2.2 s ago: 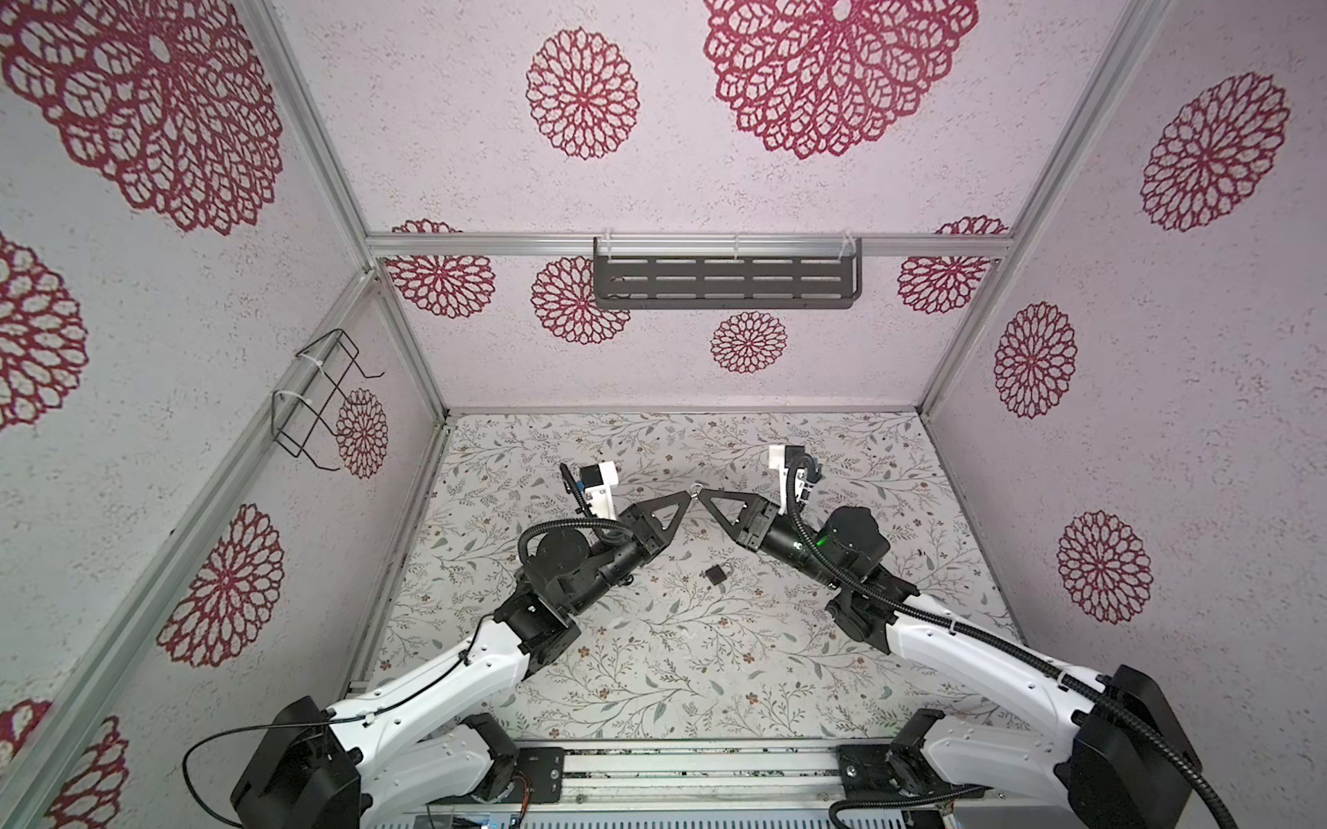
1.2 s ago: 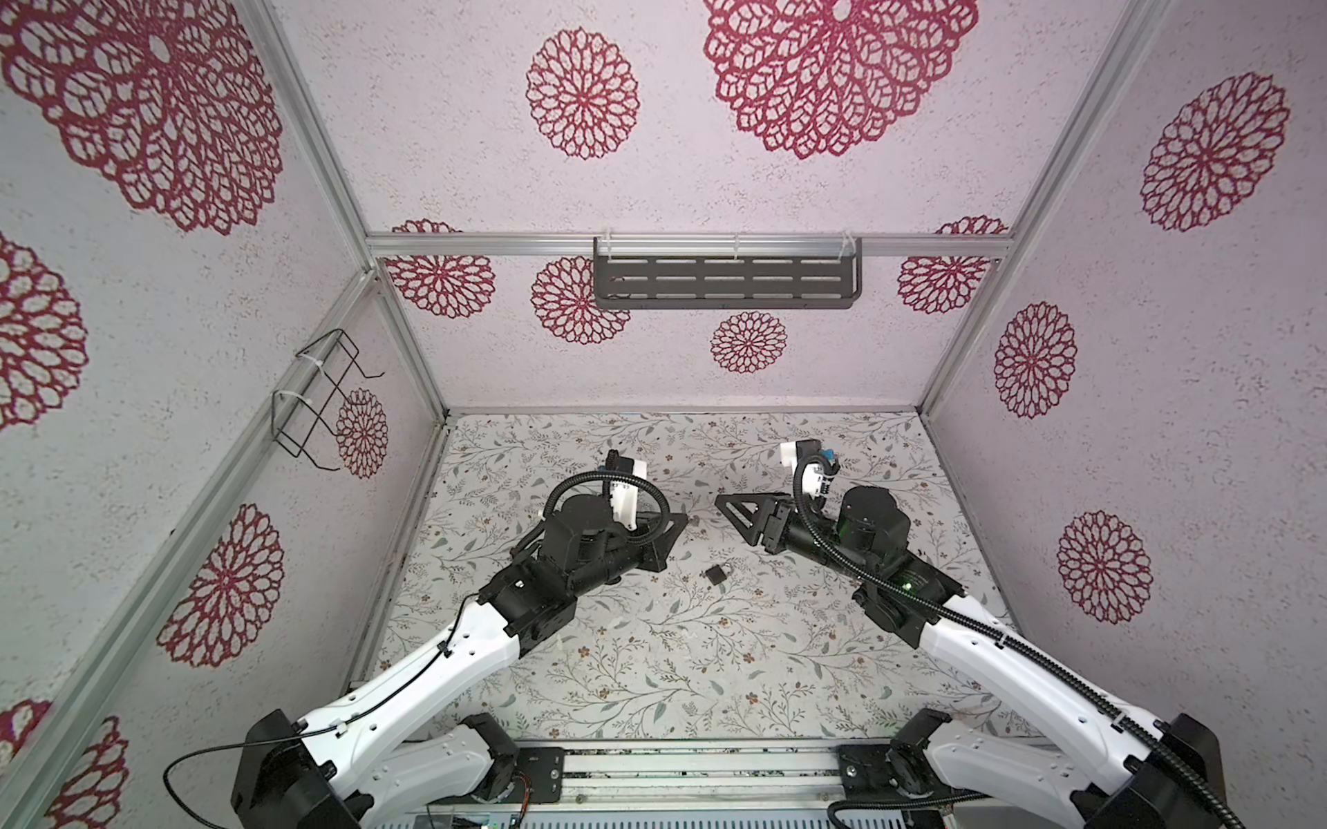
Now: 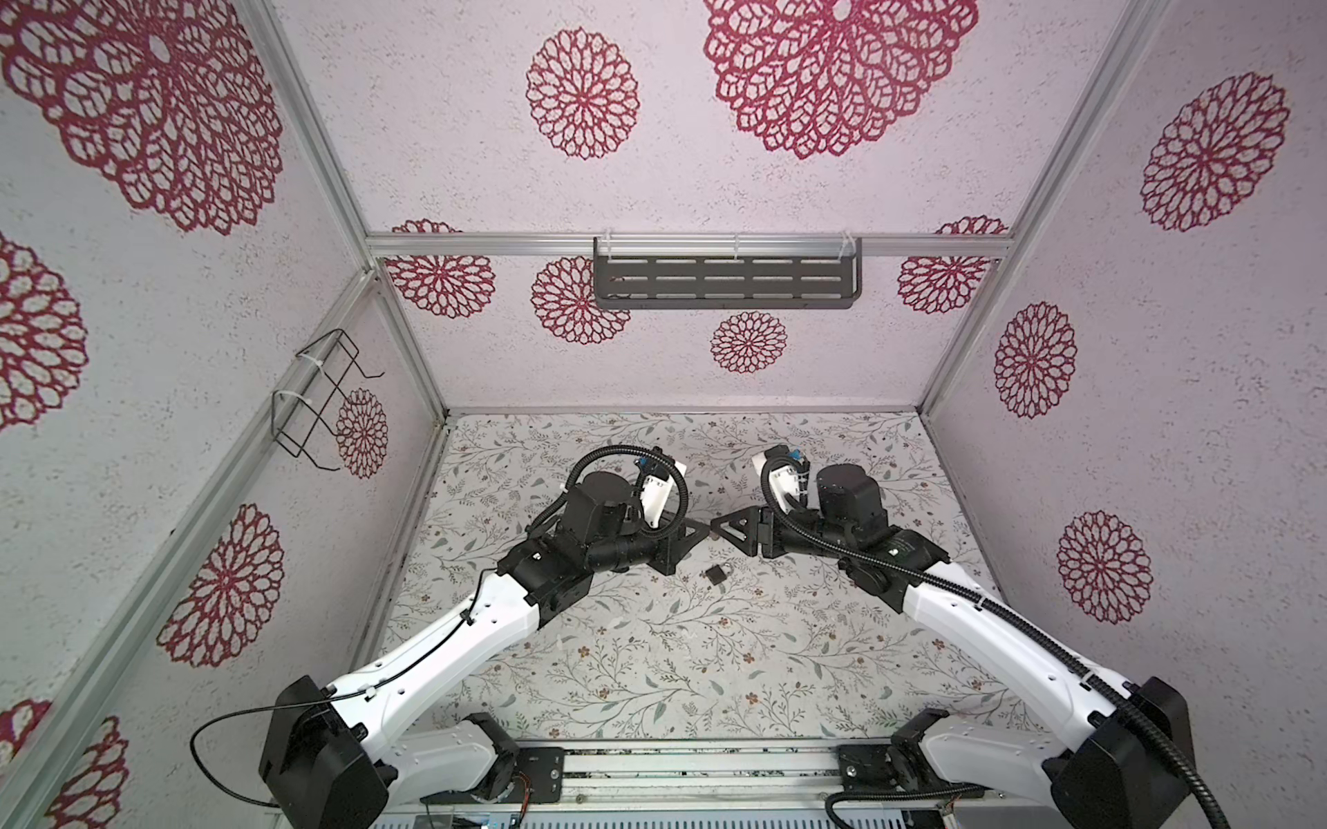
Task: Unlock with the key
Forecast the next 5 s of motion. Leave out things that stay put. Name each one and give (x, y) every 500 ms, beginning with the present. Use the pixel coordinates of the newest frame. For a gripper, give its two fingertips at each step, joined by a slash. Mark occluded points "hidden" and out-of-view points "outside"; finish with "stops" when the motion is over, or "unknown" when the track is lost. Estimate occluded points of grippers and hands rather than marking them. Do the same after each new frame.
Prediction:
small silver key: (711, 526) (718, 526) (725, 526) (732, 526) (732, 526) (749, 520) (773, 516) (797, 507) (807, 502) stops
robot's left gripper: (705, 529)/(707, 530) (707, 528)/(709, 529) (722, 523)/(723, 525) (725, 522)/(726, 524) (726, 518)/(727, 519) (718, 502)/(737, 518) (701, 512)/(727, 518) (710, 548)/(744, 550) (707, 553)/(743, 560) (706, 567)/(738, 573) (705, 578)/(735, 585)
robot's right gripper: (713, 524)/(731, 521) (735, 525)/(754, 522) (735, 527)/(740, 520) (732, 534)/(734, 529) (734, 533)/(734, 532) (749, 525)/(749, 524) (778, 523)/(780, 523) (806, 506)/(807, 506) stops

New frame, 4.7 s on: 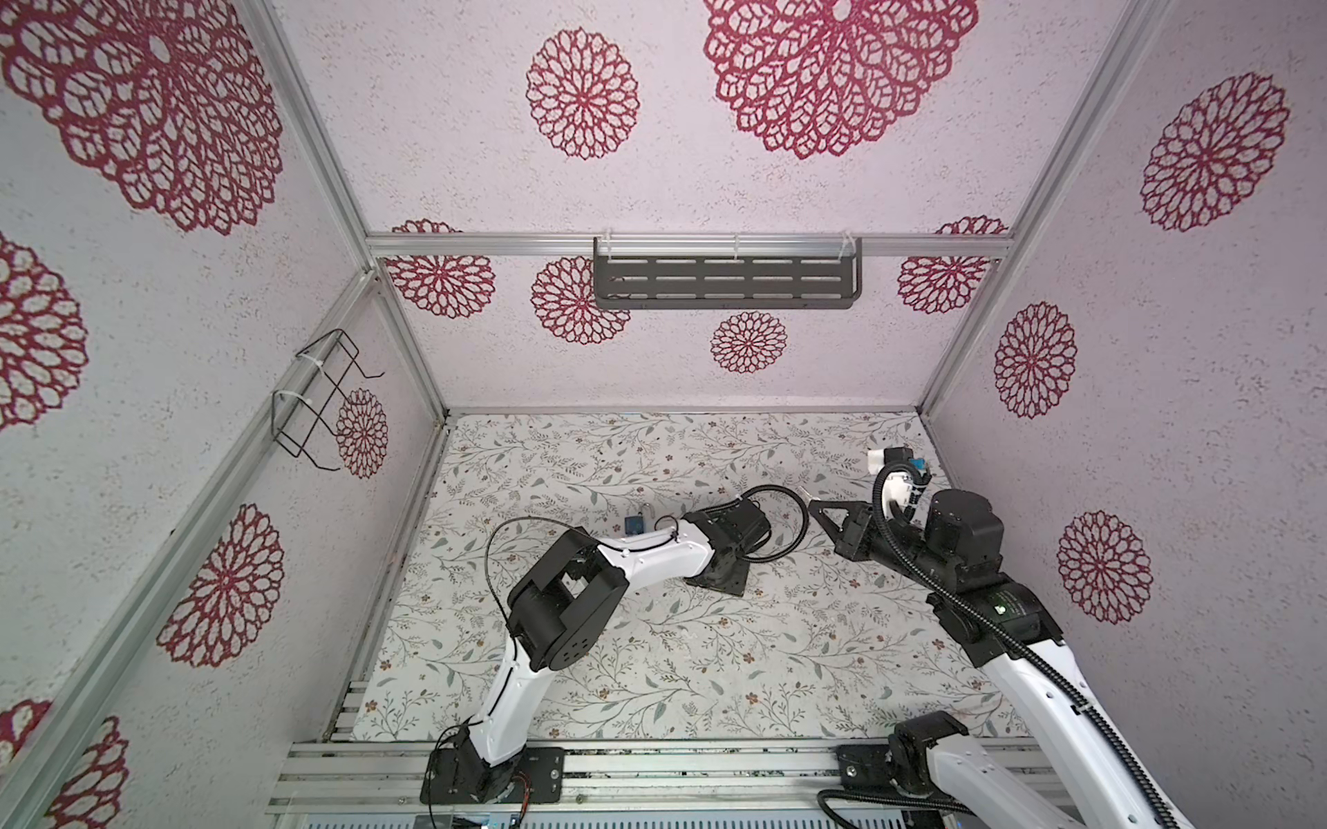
small silver key: (807, 502) (806, 502) (804, 502) (805, 502) (811, 509) (767, 541) (722, 572) (692, 565) (691, 553) stops
robot's left gripper: (706, 578)/(736, 584) (703, 577)/(733, 584) (704, 574)/(728, 579) (704, 573)/(721, 577) (674, 571)/(692, 570) (669, 534)/(684, 523) (664, 535)/(675, 521) (667, 536)/(677, 522) stops
robot's right gripper: (811, 506)/(812, 506) (812, 505)/(813, 506) (811, 506)/(812, 506) (809, 506)/(811, 506) (817, 514)/(818, 514) (784, 554)/(786, 554) (726, 580)/(727, 579) (697, 572)/(698, 571) (696, 563)/(698, 562) stops

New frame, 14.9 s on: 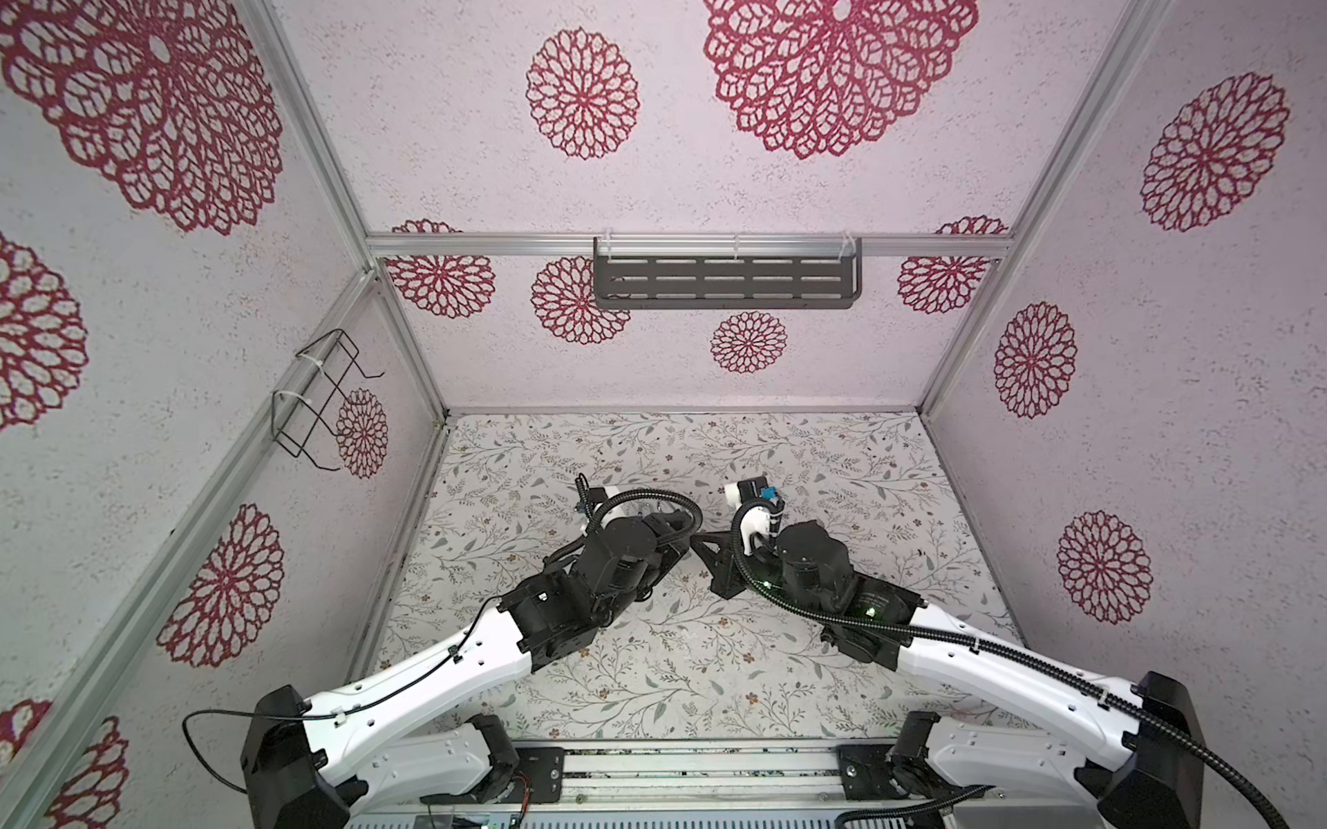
small black padlock: (682, 526) (666, 528) (659, 549) (662, 555) (663, 555) (665, 555) (667, 555) hidden hidden hidden hidden
robot's left gripper: (674, 530)/(686, 516) (658, 528)/(673, 518) (644, 554)/(663, 558) (656, 551)/(674, 559) (655, 551)/(674, 559) (655, 554)/(673, 562) (655, 549)/(673, 558) (662, 574)/(680, 579) (674, 618)/(693, 618) (682, 619)/(700, 617) (657, 601)/(706, 593)
robot's right gripper: (689, 541)/(690, 540) (689, 537)/(709, 528) (682, 522)/(718, 512) (665, 529)/(704, 515) (668, 520)/(710, 504) (677, 522)/(719, 503) (684, 535)/(724, 518) (736, 543)/(780, 534) (779, 552)/(822, 555) (789, 554)/(831, 561) (811, 533)/(855, 544)

